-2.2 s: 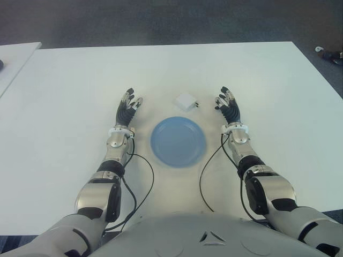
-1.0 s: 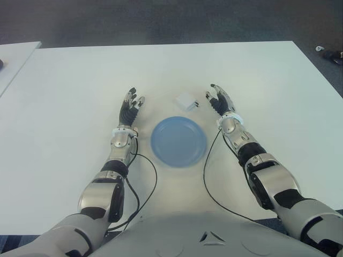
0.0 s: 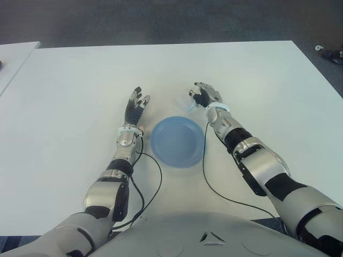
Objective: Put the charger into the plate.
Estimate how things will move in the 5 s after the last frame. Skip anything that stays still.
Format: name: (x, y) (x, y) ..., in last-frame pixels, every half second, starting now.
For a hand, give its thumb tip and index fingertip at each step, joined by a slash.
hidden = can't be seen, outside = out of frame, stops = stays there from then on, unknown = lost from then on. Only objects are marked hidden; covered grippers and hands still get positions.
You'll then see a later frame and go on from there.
right robot hand: (190, 91)/(195, 84) (184, 91)/(188, 84) (179, 92)/(183, 84) (176, 93)/(180, 85) (179, 95)/(183, 86) (185, 95)/(188, 86) (190, 95)/(193, 86) (192, 94)/(195, 85) (191, 93)/(195, 84) (190, 93)/(193, 84) (187, 94)/(190, 84)

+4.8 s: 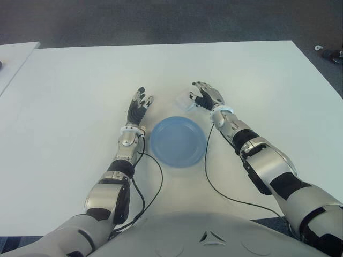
white charger: (186, 102) (186, 102) (186, 102) (186, 102) (186, 102) (186, 102) (186, 102) (187, 102) (191, 101) (193, 101) (195, 102)
right robot hand: (190, 93)/(192, 84) (182, 95)/(185, 86) (180, 99)/(183, 89) (178, 100)/(181, 91) (178, 101)/(180, 91) (178, 102)/(180, 92) (178, 103)/(180, 93) (180, 104)/(183, 92) (185, 104)/(187, 92) (186, 105)/(189, 92) (186, 107)/(191, 93)

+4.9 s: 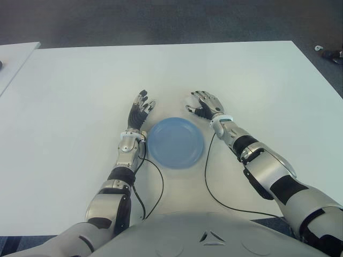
white charger: (195, 102) (195, 102) (196, 102) (196, 102) (197, 103) (197, 107) (197, 110) (199, 111) (200, 112) (201, 109) (201, 93)
right robot hand: (186, 107)/(191, 93) (186, 107)/(192, 93) (187, 107)/(192, 93) (187, 107)/(192, 94) (188, 108)/(193, 94) (186, 114)/(194, 97) (186, 119)/(194, 100) (188, 121)/(194, 101) (189, 123)/(193, 102) (188, 121)/(195, 100) (186, 106)/(194, 83)

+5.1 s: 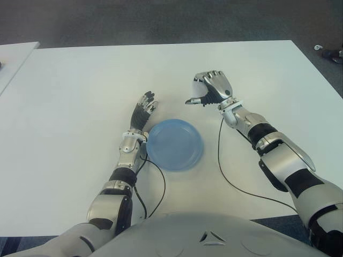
white charger: (200, 89) (196, 80) (191, 82) (181, 100) (178, 106) (177, 109) (177, 112) (176, 123) (175, 136) stops
right robot hand: (185, 103)/(194, 79) (182, 95)/(190, 69) (177, 99)/(184, 70) (169, 115)/(174, 88) (168, 120)/(171, 94) (168, 123)/(171, 98) (168, 125)/(170, 102) (170, 127)/(168, 101) (173, 129)/(165, 99) (174, 127)/(165, 97) (181, 113)/(179, 86)

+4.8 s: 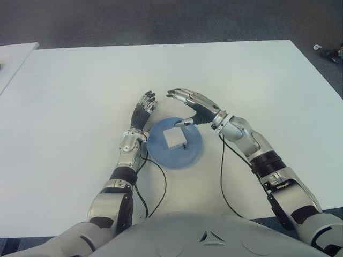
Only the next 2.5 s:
left robot hand: (158, 101)/(151, 92) (158, 101)/(153, 91) (156, 101)/(150, 91) (153, 100)/(147, 90) (151, 100)/(143, 89) (149, 100)/(141, 89)
right robot hand: (175, 125)/(166, 95) (191, 94)/(199, 72) (200, 90)/(210, 73) (208, 94)/(216, 80) (213, 97)/(221, 86) (213, 97)/(221, 86)

